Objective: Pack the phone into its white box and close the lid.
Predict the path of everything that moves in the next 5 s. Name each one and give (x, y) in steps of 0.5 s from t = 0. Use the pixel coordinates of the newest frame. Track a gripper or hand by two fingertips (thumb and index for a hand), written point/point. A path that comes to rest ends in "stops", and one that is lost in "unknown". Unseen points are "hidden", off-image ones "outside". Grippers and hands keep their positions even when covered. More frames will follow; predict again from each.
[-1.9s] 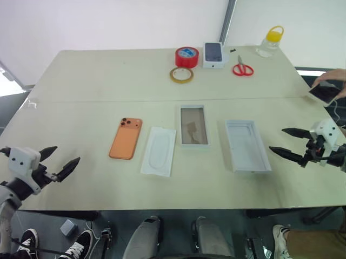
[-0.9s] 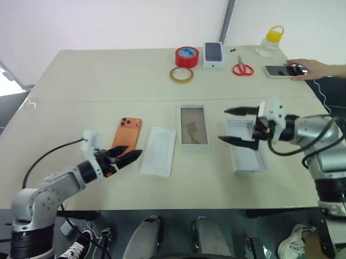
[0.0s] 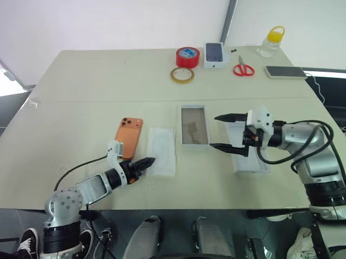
white insert tray: (162, 152) (159, 142) (152, 132) (150, 121) (165, 130) (180, 144) (181, 148) (182, 149) stops
white box base with brown interior: (194, 127) (195, 127) (195, 127) (189, 133) (182, 149) stops
left gripper: (155, 158)/(152, 162) (150, 150)/(148, 153) (144, 141)/(142, 144) (142, 131)/(141, 133) (156, 139)/(154, 142) (170, 151)/(168, 154) (176, 148)/(172, 153) (145, 134)/(144, 139) (118, 132)/(130, 134) (115, 129)/(127, 131) (116, 133)/(120, 135)
right gripper: (214, 118)/(209, 144) (202, 125)/(197, 149) (190, 134)/(186, 154) (187, 151)/(184, 155) (181, 159)/(182, 179) (214, 140)/(211, 157) (208, 135)/(205, 153) (185, 139)/(185, 141) (177, 155)/(178, 156) (170, 154)/(171, 156) (151, 147)/(151, 149)

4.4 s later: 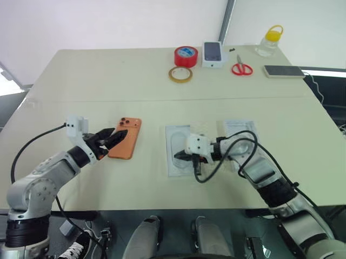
orange phone: (126, 138) (124, 138) (122, 139) (128, 137) (129, 137) (128, 138) (128, 137) (125, 134) (125, 133) (126, 132) (132, 127)
white insert tray: (181, 150) (180, 150) (180, 151) (181, 150) (181, 150) (181, 151) (182, 150) (181, 150) (182, 150) (179, 147) (170, 141)
white box base with brown interior: (181, 151) (180, 151) (180, 152) (181, 151) (181, 151) (181, 152) (182, 151) (181, 151) (182, 151) (179, 148) (170, 142)
phone with black screen: (284, 72) (282, 71) (279, 71) (282, 72) (280, 72) (277, 71) (276, 71) (276, 71) (280, 72) stops
left gripper: (115, 128)/(128, 130) (116, 132)/(121, 134) (117, 135)/(115, 139) (131, 137)/(127, 141) (134, 139)/(131, 143) (132, 142)/(130, 145) (132, 142)/(130, 145) (130, 138)/(128, 141) (130, 137)/(128, 140) (132, 136)/(129, 139) (138, 132)/(135, 135)
right gripper: (174, 155)/(175, 157) (155, 148)/(155, 150) (135, 141)/(136, 144) (137, 141)/(138, 144) (138, 141)/(139, 144) (138, 141)/(139, 144) (138, 138)/(138, 141) (160, 153)/(162, 166) (177, 169)/(179, 180) (175, 168)/(175, 172) (165, 159)/(164, 166)
human hand: outside outside (301, 75)/(298, 70) outside outside outside (343, 107)/(339, 104) (340, 122)/(337, 118) outside outside outside

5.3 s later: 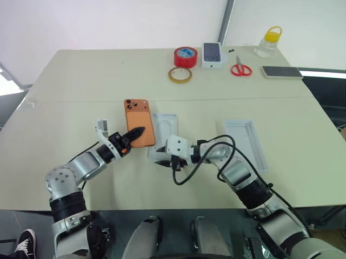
orange phone: (139, 123) (154, 126) (160, 131) (163, 134) (163, 135) (164, 136) (174, 138) (194, 142) (213, 147) (220, 149) (218, 148)
white box base with brown interior: (163, 137) (163, 137) (163, 137) (163, 137) (163, 137) (164, 137) (174, 139) (194, 144) (214, 148) (221, 149) (219, 149)
white box lid with phone picture: (245, 146) (245, 146) (245, 146) (245, 146) (246, 146) (248, 146) (252, 147) (258, 149) (265, 150) stops
phone with black screen: (282, 72) (282, 72) (282, 72) (282, 72) (282, 72) (284, 73) (288, 74) (291, 76) (295, 77) (295, 77) (292, 76)
left gripper: (145, 127)/(143, 131) (158, 131)/(155, 134) (164, 132)/(160, 137) (163, 133)/(158, 138) (148, 134)/(145, 138) (142, 134)/(140, 137) (161, 136)/(159, 138) (179, 140)/(178, 142) (198, 144)/(196, 146) (205, 145)/(203, 148) (202, 144)/(200, 146)
right gripper: (156, 151)/(155, 162) (187, 128)/(182, 149) (189, 126)/(184, 146) (187, 125)/(183, 145) (183, 128)/(180, 141) (181, 133)/(181, 135) (189, 136)/(189, 138) (208, 140)/(209, 142) (228, 144)/(228, 146) (235, 146)/(235, 148) (232, 141)/(232, 144)

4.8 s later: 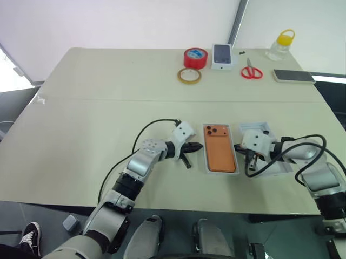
white box lid with phone picture: (265, 149) (264, 146) (272, 148) (272, 148) (272, 148) (274, 147) (272, 147) (271, 147) (271, 146) (264, 139) (236, 106)
phone with black screen: (294, 77) (289, 74) (291, 75) (291, 75) (291, 75) (291, 74) (290, 74) (289, 73) (288, 73) (286, 73) (285, 72)
left gripper: (203, 145)/(202, 147) (199, 142)/(197, 145) (179, 130)/(178, 132) (168, 129)/(170, 138) (158, 129)/(164, 145) (149, 129)/(158, 151) (151, 130)/(160, 153) (152, 131)/(162, 154) (155, 131)/(166, 154) (155, 131)/(166, 153) (154, 128)/(166, 150)
right gripper: (234, 146)/(234, 148) (229, 135)/(230, 137) (238, 137)/(238, 139) (242, 140)/(243, 143) (245, 144)/(247, 147) (245, 148)/(247, 152) (245, 149)/(247, 153) (244, 149)/(246, 153) (243, 152)/(245, 155) (242, 141)/(244, 144) (222, 107)/(225, 111)

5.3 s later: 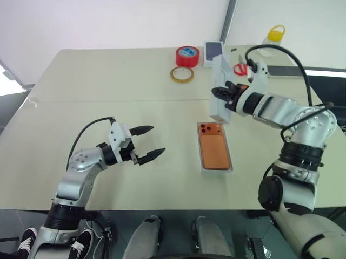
white box lid with phone picture: (221, 89) (187, 120) (187, 133) (192, 138) (200, 139) (206, 141) (208, 141) (215, 142) (221, 145) stops
phone with black screen: (285, 72) (284, 71) (284, 71) (285, 71) (285, 71) (287, 72) (290, 73) (291, 73) stops
left gripper: (154, 127)/(166, 148) (153, 121)/(166, 139) (169, 127)/(175, 137) (187, 135)/(186, 138) (204, 136)/(202, 138) (211, 136)/(209, 137) (198, 134)/(196, 136) (199, 135)/(197, 137) (203, 137)/(201, 139) (202, 133)/(201, 135) (203, 116)/(202, 118)
right gripper: (211, 90)/(214, 94) (181, 121)/(186, 125) (181, 131)/(185, 135) (189, 132)/(194, 137) (218, 131)/(222, 136) (235, 132)/(238, 136) (228, 133)/(229, 136) (231, 133)/(232, 136) (235, 138)/(236, 141) (236, 135)/(237, 137) (239, 121)/(240, 123)

